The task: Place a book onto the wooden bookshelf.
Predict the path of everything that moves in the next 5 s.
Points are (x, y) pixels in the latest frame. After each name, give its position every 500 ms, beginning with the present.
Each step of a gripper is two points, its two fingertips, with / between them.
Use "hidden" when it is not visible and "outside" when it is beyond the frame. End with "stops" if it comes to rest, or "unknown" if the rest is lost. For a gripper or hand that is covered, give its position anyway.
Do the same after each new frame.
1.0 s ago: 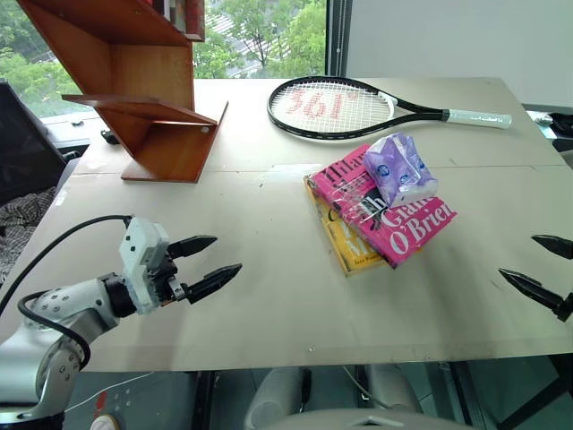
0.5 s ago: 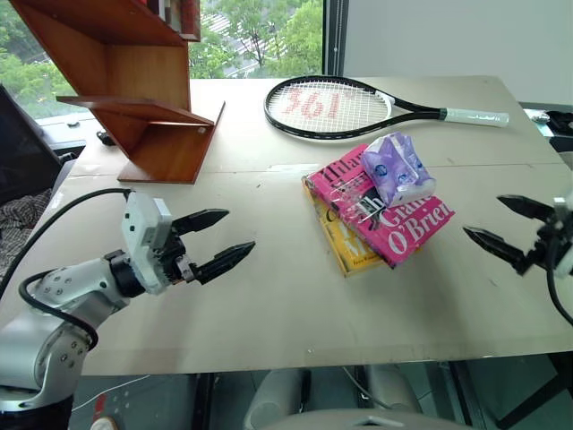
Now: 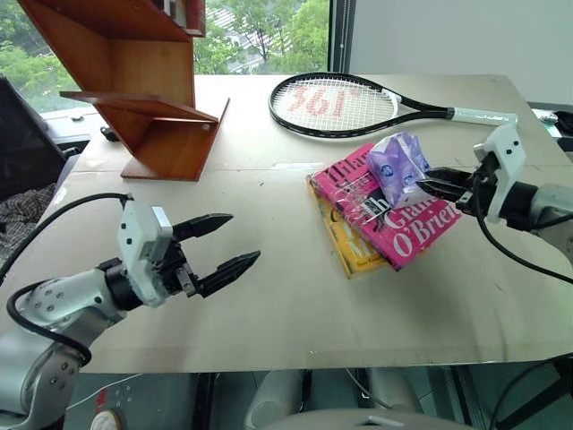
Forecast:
purple tissue pack: (400, 169) (400, 169) (405, 171) (488, 193) (500, 218) (500, 218) (500, 218) (502, 219) stops
pink book: (382, 203) (382, 203) (389, 202) (397, 202) (397, 202) (397, 202) (371, 208) (353, 215) (355, 216) (355, 216) (359, 214)
left gripper: (234, 216)/(261, 252) (230, 221)/(259, 257) (239, 221)/(263, 264) (279, 213)/(298, 262) (286, 218)/(302, 266) (268, 224)/(286, 271) (257, 232)/(279, 278) (243, 239)/(267, 281) (250, 235)/(267, 262) (295, 217)/(292, 221) (320, 204)/(314, 225)
right gripper: (424, 172)/(415, 182) (415, 173)/(392, 193) (417, 180)/(412, 184) (503, 201)/(498, 205) (505, 211)/(494, 213) (452, 174)/(446, 177) (411, 183)/(405, 186) (406, 181)/(401, 187) (434, 187)/(426, 207) (442, 211)/(428, 260) (453, 216)/(434, 270)

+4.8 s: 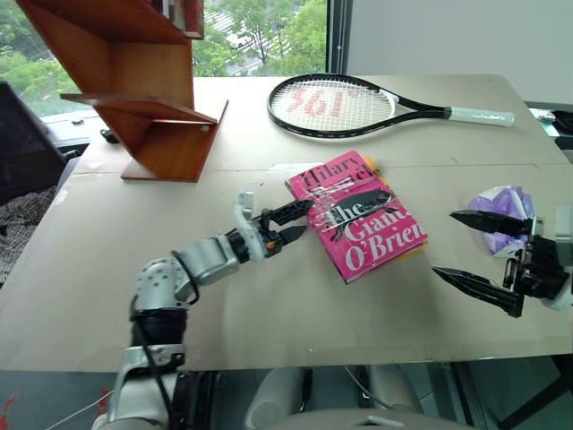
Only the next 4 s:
purple tissue pack: (505, 220) (505, 220) (499, 219) (498, 219) (498, 219) (495, 217) (488, 213) (492, 215) (497, 218)
pink book: (356, 215) (363, 213) (339, 207) (251, 85) (161, 64) (111, 78) (101, 88) (109, 88) (116, 88)
left gripper: (313, 203)/(307, 228) (329, 206)/(324, 222) (308, 203)/(305, 216) (228, 92)/(225, 100) (150, 61)/(149, 75) (95, 65)/(101, 85) (51, 67)/(72, 93) (124, 146)/(141, 164) (186, 215)/(207, 233)
right gripper: (449, 214)/(432, 267) (459, 219)/(438, 274) (460, 211)/(438, 265) (443, 164)/(420, 217) (427, 152)/(403, 208) (425, 146)/(400, 206) (423, 145)/(400, 202) (438, 175)/(418, 225) (464, 210)/(443, 254)

